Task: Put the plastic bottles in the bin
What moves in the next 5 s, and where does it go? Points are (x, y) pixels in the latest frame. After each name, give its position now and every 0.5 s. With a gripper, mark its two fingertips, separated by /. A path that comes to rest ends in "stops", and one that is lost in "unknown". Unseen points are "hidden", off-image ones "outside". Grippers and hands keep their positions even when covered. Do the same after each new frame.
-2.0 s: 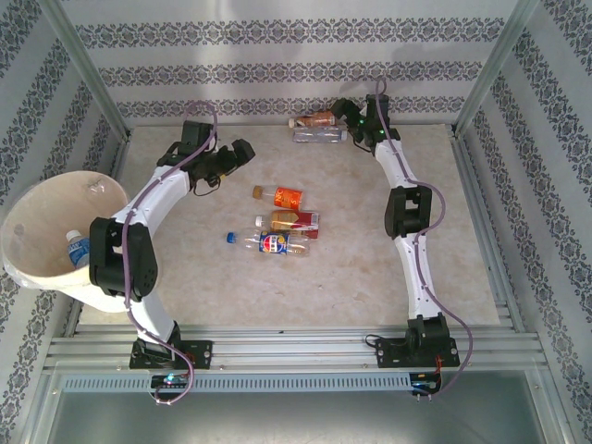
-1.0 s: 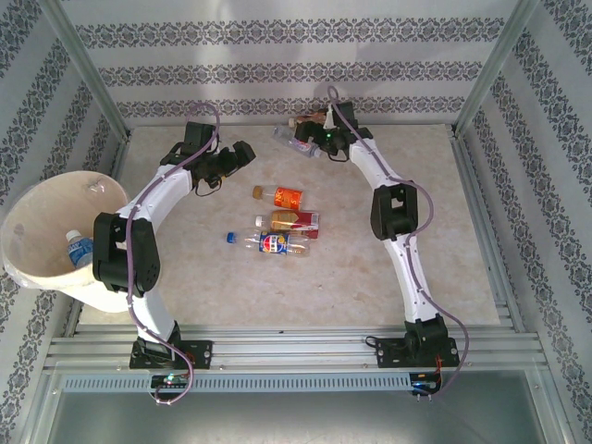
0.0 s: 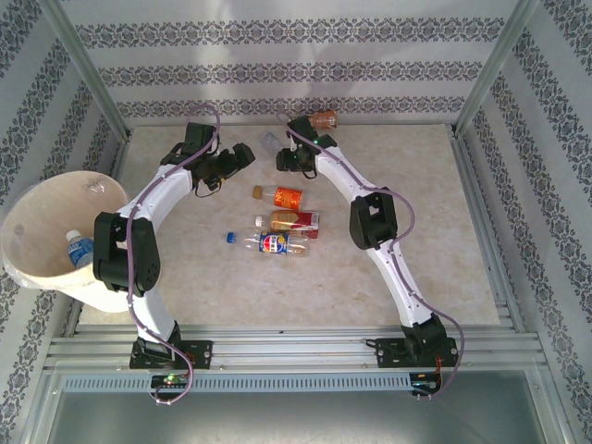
clear bottle with white cap: (278, 151) (279, 139) (281, 142) (268, 154) (265, 156) (260, 154) (244, 151) (183, 155) (138, 185) (94, 216) (105, 231)
robot's left gripper: (227, 177)/(251, 160) (229, 173)/(252, 157) (243, 158)/(261, 144) (255, 154)/(275, 141) (261, 149)/(272, 140) (257, 149)/(269, 140) (241, 144)/(253, 138) (147, 137)/(164, 128) (63, 157)/(86, 146) (45, 207)/(67, 196) (51, 204)/(91, 183)
robot's right gripper: (284, 164)/(298, 164) (286, 155)/(300, 157) (290, 163)/(302, 165) (279, 175)/(289, 175) (275, 177)/(286, 177) (287, 159)/(308, 156) (311, 149)/(333, 151) (308, 148)/(330, 150) (304, 140)/(326, 144) (301, 136)/(323, 140) (298, 136)/(320, 140)

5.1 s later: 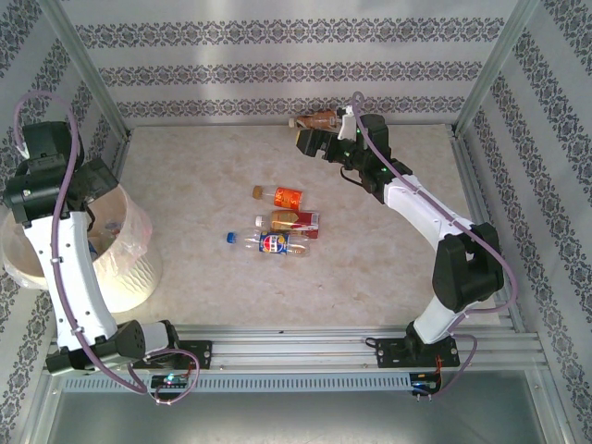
Pepsi bottle with blue cap: (269, 242) (269, 242) (269, 242) (269, 242) (269, 242) (267, 243) (262, 243) (243, 214) (197, 180) (137, 153) (82, 150)
robot's left gripper: (59, 201)/(98, 180) (110, 177)/(149, 157) (196, 178)/(228, 160) (230, 240)/(252, 215) (247, 253)/(263, 225) (248, 257)/(259, 236) (242, 247)/(251, 231) (218, 210)/(233, 199) (175, 165)/(196, 157) (110, 146)/(136, 138) (45, 153)/(72, 143)
robot's right gripper: (299, 136)/(320, 141) (300, 139)/(323, 144) (311, 150)/(335, 154) (315, 159)/(340, 163) (320, 164)/(347, 166) (321, 166)/(349, 167) (321, 167)/(349, 168) (320, 167)/(348, 168) (316, 167)/(344, 166) (312, 165)/(340, 164) (308, 161)/(335, 159)

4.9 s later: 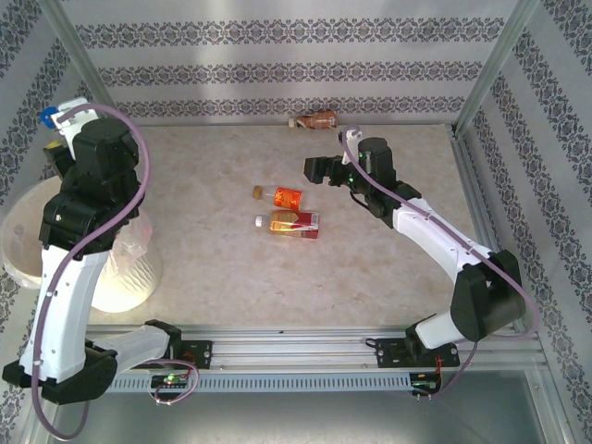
Pepsi bottle with blue cap: (92, 143) (39, 179) (37, 240) (72, 237) (79, 232) hidden hidden (81, 228) stops
bottle with red and gold label: (290, 223) (290, 223) (290, 223) (290, 223) (290, 223) (290, 223) (290, 223) (289, 224) (286, 227) (281, 225) (286, 183)
robot's left gripper: (60, 145)/(88, 135) (7, 192)/(33, 179) (3, 229)/(31, 216) (16, 222)/(55, 202) (38, 209)/(78, 184) (90, 176)/(130, 156) (160, 156)/(194, 140) (214, 160)/(242, 144) (213, 166)/(240, 148) (212, 172)/(239, 155) (217, 158)/(242, 146)
robot's right gripper: (308, 161)/(335, 159) (304, 157)/(331, 154) (302, 155)/(329, 152) (302, 157)/(329, 153) (300, 158)/(328, 155) (300, 168)/(328, 161) (302, 211)/(324, 192) (302, 236)/(315, 211) (299, 246)/(306, 222) (297, 246)/(302, 227) (292, 202)/(305, 188)

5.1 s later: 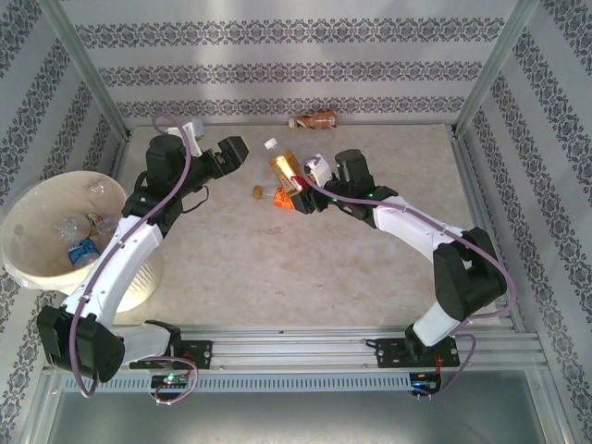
Pepsi bottle with blue cap: (81, 228) (81, 228) (81, 228) (81, 228) (81, 228) (81, 228) hidden hidden hidden (94, 228) (94, 230)
bottle with red and gold label: (288, 172) (279, 161) (269, 161) (257, 163) (241, 164) (211, 162) (139, 158) (82, 167) (65, 194) (48, 220) (48, 224)
robot's left gripper: (221, 155)/(245, 144) (247, 159)/(267, 150) (253, 159)/(276, 150) (258, 156)/(274, 151) (246, 155)/(263, 150) (202, 145)/(225, 139) (117, 141)/(148, 134) (41, 167)/(73, 157) outside/(28, 190) (21, 218)/(51, 205) (28, 220)/(70, 199)
robot's right gripper: (291, 197)/(304, 184) (274, 190)/(287, 179) (267, 188)/(279, 175) (261, 191)/(274, 177) (262, 191)/(281, 169) (303, 159)/(327, 147) (306, 151)/(329, 143) (306, 149)/(330, 141) (304, 146)/(327, 139) (301, 148)/(324, 141) (298, 149)/(321, 142)

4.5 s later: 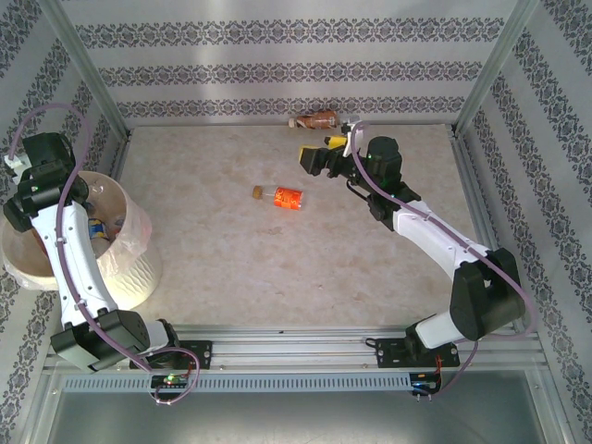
small bottle with orange label: (280, 196) (280, 196) (280, 196) (280, 196) (280, 196) (280, 196) (278, 199) (280, 198) (278, 182) (279, 155) (263, 158)
robot's left gripper: (21, 218)/(51, 205) (28, 220)/(70, 199) (59, 204)/(97, 178) (124, 167)/(160, 148) (193, 151)/(225, 139) (202, 153)/(232, 140) (204, 155)/(234, 143) (205, 161)/(235, 148) (211, 164)/(238, 150) (232, 156)/(254, 146) (247, 161)/(268, 153)
robot's right gripper: (301, 148)/(324, 140) (298, 150)/(321, 142) (296, 150)/(320, 145) (293, 169)/(317, 155) (290, 183)/(312, 166) (277, 196)/(298, 183) (275, 211)/(296, 197) (281, 214)/(295, 205) (277, 199)/(292, 192) (271, 174)/(284, 169) (256, 177)/(265, 172)

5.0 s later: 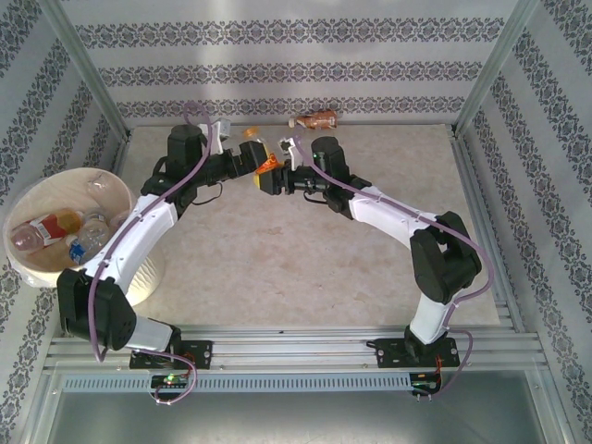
small bottle with orange label: (263, 158) (259, 157) (254, 156) (247, 155) (205, 150) (146, 171) (87, 192) (58, 218) hidden hidden (70, 243)
robot's left gripper: (247, 161)/(268, 153) (257, 160)/(271, 154) (258, 158)/(270, 153) (245, 154)/(259, 149) (197, 148)/(217, 143) (114, 162)/(140, 156) (46, 198)/(74, 187) (34, 231)/(62, 218) (51, 219)/(87, 198) (104, 178)/(144, 160) (185, 146)/(219, 135)
robot's right gripper: (256, 177)/(265, 172) (247, 178)/(256, 172) (244, 181)/(260, 169) (256, 182)/(272, 165) (285, 154)/(303, 149) (289, 145)/(308, 144) (289, 145)/(308, 145) (289, 144)/(308, 142) (292, 142)/(314, 137) (308, 132)/(334, 133) (326, 116)/(350, 124)

